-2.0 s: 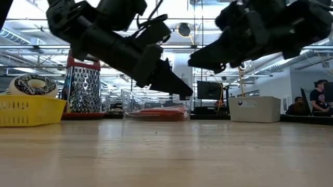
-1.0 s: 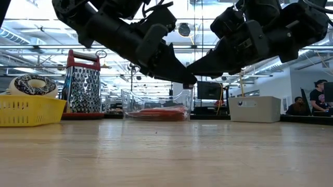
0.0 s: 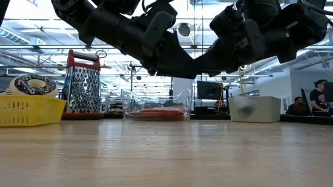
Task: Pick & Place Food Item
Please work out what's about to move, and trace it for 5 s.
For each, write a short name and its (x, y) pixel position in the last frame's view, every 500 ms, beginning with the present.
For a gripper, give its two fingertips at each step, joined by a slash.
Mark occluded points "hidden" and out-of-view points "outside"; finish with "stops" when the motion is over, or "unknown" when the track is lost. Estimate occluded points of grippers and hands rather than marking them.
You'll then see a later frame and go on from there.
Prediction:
small dark bottle with white cap: (246, 110) (328, 128) (331, 129) (332, 130) (332, 130) (323, 117) (279, 68) (259, 70) (244, 73) (252, 83) hidden
robot's left gripper: (195, 73)/(200, 68) (193, 75)/(200, 66) (192, 78)/(198, 72) (191, 79)/(198, 72) (192, 79)/(199, 71) (190, 44)/(194, 29) outside outside (125, 4)/outside (119, 5)/outside (118, 6)/outside
robot's right gripper: (181, 70)/(181, 70) (192, 59)/(192, 60) (294, 48)/(292, 49) outside/(317, 106) outside/(327, 140) outside/(330, 133) (261, 60)/(258, 63) (226, 53)/(227, 55) (235, 75)/(237, 76) (249, 86)/(251, 87) (248, 92)/(255, 94)

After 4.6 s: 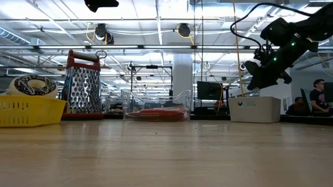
robot's left gripper: (119, 5)/outside (114, 13)/(108, 1) (97, 4)/outside (87, 26)/(82, 12) (89, 42)/(85, 30) (84, 36)/(77, 24) (84, 39)/(78, 30) stops
robot's right gripper: (249, 88)/(252, 89) (246, 90)/(254, 92) (237, 87)/(243, 93) (234, 44)/(234, 53) (248, 22)/(245, 32) (265, 2)/(257, 15) outside/(274, 2) outside/(279, 10) (289, 28)/(274, 38) (290, 47)/(275, 54) (289, 44)/(275, 51)

